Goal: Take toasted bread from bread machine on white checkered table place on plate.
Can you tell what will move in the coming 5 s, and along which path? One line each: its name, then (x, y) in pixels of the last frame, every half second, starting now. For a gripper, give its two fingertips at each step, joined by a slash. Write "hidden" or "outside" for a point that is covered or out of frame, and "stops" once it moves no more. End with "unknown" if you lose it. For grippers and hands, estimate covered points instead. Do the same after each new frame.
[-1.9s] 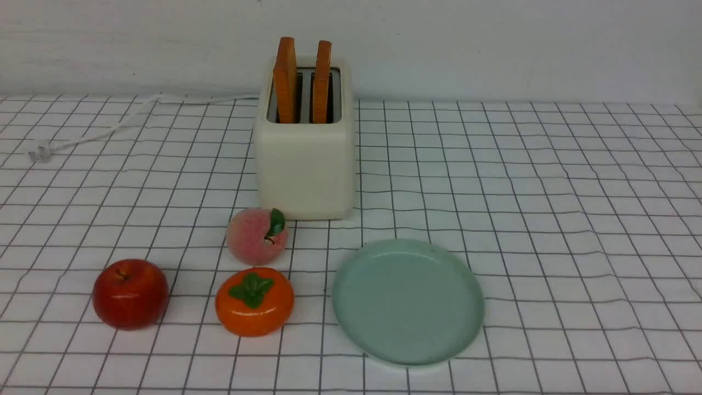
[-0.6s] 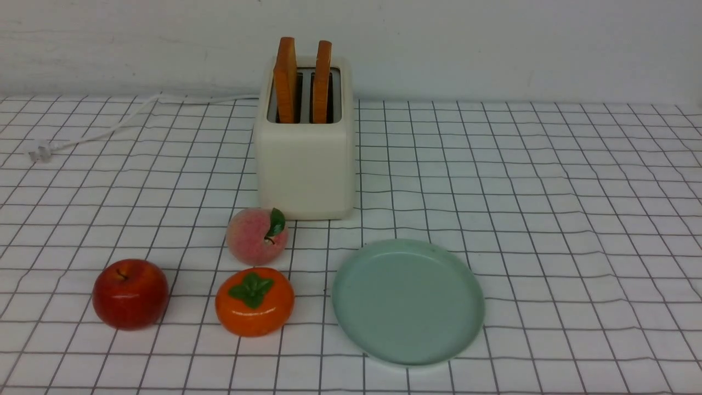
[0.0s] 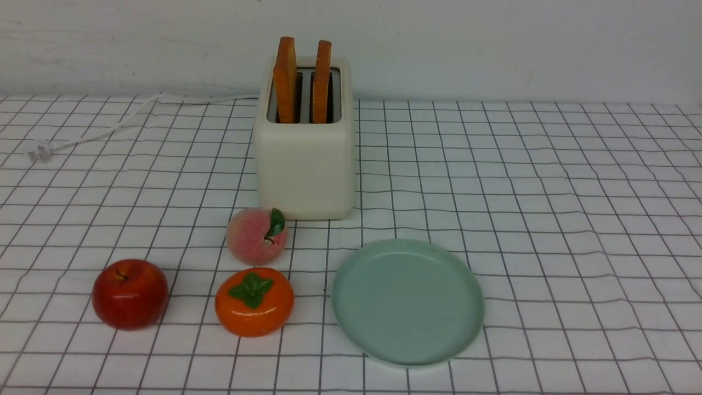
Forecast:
toasted bread slice: (286, 87) (286, 87) (286, 87) (286, 87) (286, 87) (286, 87) (288, 86) (288, 34) (342, 99) (432, 263) (430, 280)
robot's left gripper: outside outside outside (82, 123)/(82, 123) (254, 66)/(256, 66) (267, 39)/(312, 38) (279, 65)/(304, 63) (286, 11)/(294, 11) outside (416, 199)/(425, 198) (423, 235)/(431, 233)
robot's right gripper: outside outside outside outside outside (697, 269)/(700, 268) (695, 270)/(698, 269) (695, 272)/(698, 270) outside outside outside

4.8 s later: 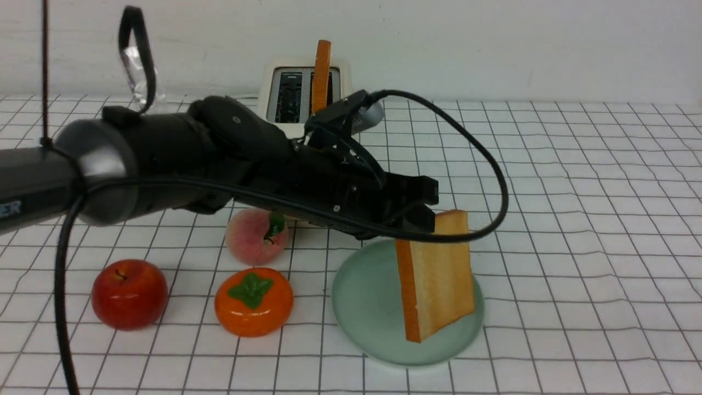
toasted bread slice: (435, 274) (421, 289) (411, 297) stops
toasted bread slice: (321, 88) (321, 88) (321, 88) (321, 88) (321, 88) (321, 88) (321, 88) (320, 88) (321, 74) (335, 3) (540, 112)
robot's left gripper: (424, 222)/(432, 221) (410, 248)/(429, 246) (373, 190)/(425, 200) (321, 86)/(321, 86) (43, 175)/(43, 175) outside outside outside outside outside outside
robot's right gripper: outside outside outside outside (569, 243)/(573, 243) (339, 106)/(355, 104) (302, 65)/(347, 62) (315, 74)/(332, 73) (313, 71)/(320, 71) outside (544, 52)/(553, 50)

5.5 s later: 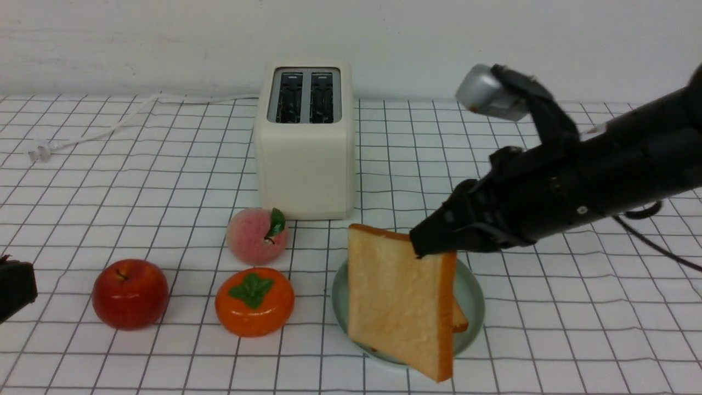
toasted bread slice: (401, 301) (392, 277) (401, 294) (406, 303) stops
robot's left gripper: (25, 277)/(25, 277) (24, 300)/(24, 300) (24, 300)/(24, 300) (20, 256)/(20, 256) outside (68, 364)/(68, 364) (74, 388)/(74, 388) (74, 390)/(74, 390) (74, 393)/(74, 393) outside outside
robot's right gripper: (415, 241)/(421, 240) (413, 231)/(417, 233) (438, 242)/(459, 252) (595, 205)/(603, 205) outside outside outside outside stops

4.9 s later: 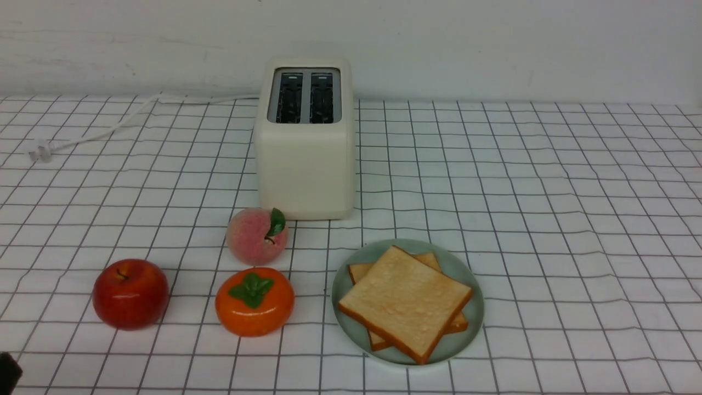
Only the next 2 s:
robot's left gripper: (9, 370)/(9, 370) outside stops

